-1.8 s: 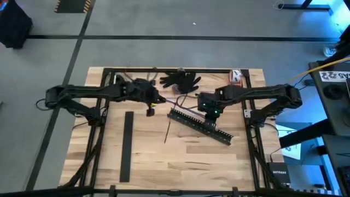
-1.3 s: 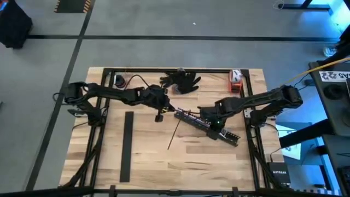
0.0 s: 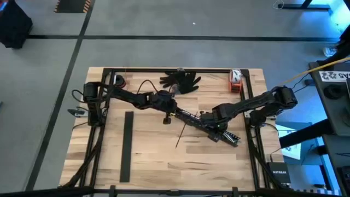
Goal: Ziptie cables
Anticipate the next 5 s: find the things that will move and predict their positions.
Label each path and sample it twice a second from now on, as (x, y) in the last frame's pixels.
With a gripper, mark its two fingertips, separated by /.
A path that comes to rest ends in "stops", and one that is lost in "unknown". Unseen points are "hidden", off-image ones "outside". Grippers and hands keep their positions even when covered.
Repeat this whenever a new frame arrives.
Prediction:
black zip tie: (183, 129) (181, 131) (179, 133) (177, 132) (176, 133) (176, 133) (176, 133) (176, 133) (177, 134) stops

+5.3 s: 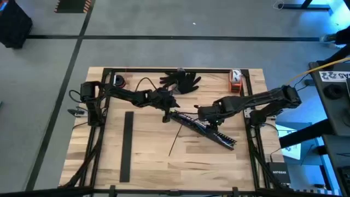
black slotted cable duct: (203, 130) (203, 130) (203, 129) (201, 129) (200, 128) (198, 127) (196, 127) (195, 127) (194, 123) (192, 118) (192, 119)
multicoloured cable bundle: (203, 128) (203, 128) (203, 128) (201, 127) (200, 126) (199, 126) (196, 125) (195, 126) (194, 123) (192, 118) (192, 118)
black zip tie: (177, 136) (177, 136) (177, 136) (176, 133) (176, 131) (174, 131) (172, 132) (171, 132) (174, 127) (178, 126) (176, 133)
left gripper: (175, 111)/(173, 113) (175, 111)/(173, 113) (175, 111)/(173, 113) (173, 111)/(171, 113) (172, 111)/(170, 113) (169, 110)/(168, 113) (167, 111)/(166, 113) (167, 113)/(165, 115) (166, 114)/(165, 116) (165, 115)/(163, 117) (162, 114)/(161, 116)
right gripper: (203, 120)/(202, 123) (201, 120)/(200, 123) (199, 120)/(198, 123) (197, 120)/(196, 123) (196, 120)/(195, 123) (194, 120)/(193, 122) (192, 120)/(190, 122) (190, 120)/(189, 122) (190, 118)/(189, 120) (189, 115)/(189, 118) (190, 115)/(189, 118)

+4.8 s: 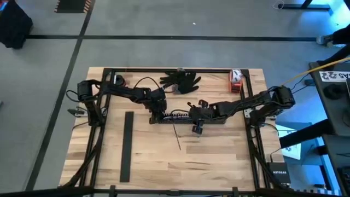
flat black duct cover: (127, 146) (127, 146) (127, 146) (127, 146) (127, 146) (136, 148) (140, 149) (140, 149) (140, 149) (142, 151) (152, 147)
left gripper: (164, 115)/(162, 117) (158, 112)/(157, 114) (149, 113)/(147, 115) (138, 129)/(133, 131) (134, 142)/(124, 143) (143, 145)/(131, 144) (147, 146)/(135, 144) (147, 146)/(135, 144) (139, 156)/(135, 159) (147, 156)/(143, 159) (163, 138)/(161, 141)
right gripper: (190, 115)/(189, 118) (191, 114)/(190, 117) (191, 112)/(191, 115) (191, 113)/(190, 116) (190, 113)/(190, 116) (187, 111)/(187, 115) (185, 109)/(185, 117) (184, 108)/(183, 120) (184, 108)/(183, 120) (185, 112)/(185, 125) (185, 112)/(185, 125)

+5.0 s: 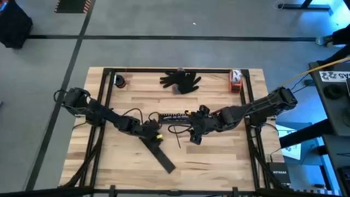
black zip tie: (176, 133) (176, 133) (176, 133) (176, 132) (176, 128) (176, 125) (176, 124) (175, 125) (175, 128) stops
flat black duct cover: (152, 147) (153, 147) (158, 148) (162, 146) (165, 146) (168, 153) (170, 158) (170, 159) (170, 159) (170, 158) (171, 156)
left gripper: (163, 138)/(161, 141) (154, 143)/(151, 146) (151, 145)/(148, 149) (149, 138)/(147, 144) (147, 134)/(145, 140) (147, 139)/(145, 144) (144, 139)/(142, 145) (142, 138)/(139, 144) stops
right gripper: (185, 112)/(185, 125) (186, 115)/(186, 128) (186, 122)/(184, 135) (178, 125)/(173, 136) (168, 127)/(164, 136) (161, 131)/(160, 141) (156, 132)/(154, 143) (152, 132)/(149, 143) (149, 134)/(147, 143) stops

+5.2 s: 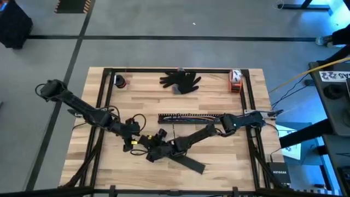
black slotted cable duct: (192, 119) (192, 119) (192, 119) (192, 119) (188, 119) (180, 121) (167, 124) (167, 124) (167, 125) (166, 128) (165, 130)
multicoloured cable bundle: (192, 118) (192, 118) (192, 118) (192, 118) (189, 118) (182, 120) (169, 123) (169, 123) (168, 124) (167, 127) (167, 129)
black zip tie: (174, 131) (175, 131) (175, 132) (176, 135) (172, 132) (164, 132) (151, 137) (151, 138) (150, 139) (147, 140) (144, 142)
flat black duct cover: (171, 155) (176, 148) (188, 134) (208, 115) (216, 102) (220, 92) (217, 102) (224, 111) (226, 114) (223, 117) (224, 120)
left gripper: (142, 137)/(139, 143) (142, 129)/(139, 137) (141, 120)/(139, 129) (149, 119)/(148, 128) (155, 122)/(154, 129) (156, 126)/(156, 132) (145, 131)/(144, 138) (146, 124)/(145, 131) (155, 115)/(154, 122) (161, 115)/(161, 122) (166, 119)/(165, 126)
right gripper: (149, 137)/(147, 144) (149, 133)/(147, 139) (153, 114)/(152, 119) (171, 88)/(171, 92) (178, 81)/(178, 85) (183, 78)/(182, 82) (183, 91)/(183, 95) (190, 101)/(189, 105) (192, 107)/(191, 112) (190, 111)/(189, 116) (191, 111)/(190, 116)

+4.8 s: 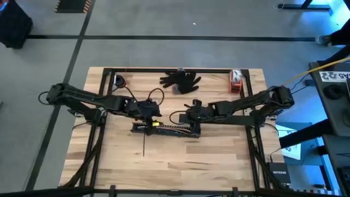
black slotted cable duct: (165, 130) (165, 130) (165, 130) (162, 131) (155, 133) (155, 133) (155, 133) (155, 133) (155, 133) (155, 133) (159, 135)
multicoloured cable bundle: (167, 129) (167, 129) (167, 129) (164, 130) (157, 132) (157, 132) (157, 132) (157, 132) (157, 132) (157, 132) (161, 134)
black zip tie: (144, 141) (144, 143) (144, 142) (141, 142) (132, 144) (132, 144) (132, 144) (132, 144) (132, 144) (132, 144) (135, 145)
flat black duct cover: (221, 119) (227, 121) (225, 123) (225, 123) (225, 123) (226, 125) (231, 136) (232, 140) (231, 142) (230, 144) (229, 144)
left gripper: (162, 116)/(162, 124) (171, 123)/(170, 129) (171, 126)/(171, 131) (167, 127)/(166, 133) (165, 129)/(164, 135) (173, 128)/(171, 133) (181, 131)/(178, 137) (183, 133)/(180, 139) (184, 135)/(181, 141) (185, 136)/(183, 142) (186, 138)/(184, 144)
right gripper: (189, 113)/(188, 118) (194, 108)/(193, 113) (194, 108)/(192, 113) (194, 108)/(192, 113) (194, 108)/(192, 113) (194, 111)/(193, 115) (198, 123)/(197, 127) (198, 127)/(197, 131) (197, 128)/(196, 133) (197, 130)/(196, 134) (196, 134)/(195, 139)

